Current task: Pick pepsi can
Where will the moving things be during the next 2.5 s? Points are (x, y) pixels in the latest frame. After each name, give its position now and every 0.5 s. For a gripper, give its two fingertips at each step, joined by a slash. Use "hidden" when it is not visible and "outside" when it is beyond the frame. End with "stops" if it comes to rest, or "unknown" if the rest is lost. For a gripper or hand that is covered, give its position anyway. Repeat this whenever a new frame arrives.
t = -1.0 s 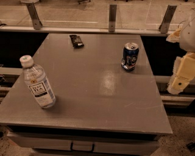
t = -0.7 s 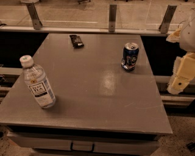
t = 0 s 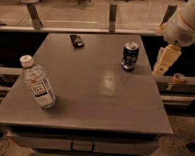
blue pepsi can: (130, 57) (130, 57) (130, 57) (130, 57) (129, 55) (118, 54)
robot gripper: (156, 75)/(156, 32) (142, 71)/(146, 36) (130, 69)/(135, 41) (123, 65)/(127, 45) (121, 60)/(125, 47) (111, 54)/(114, 41)

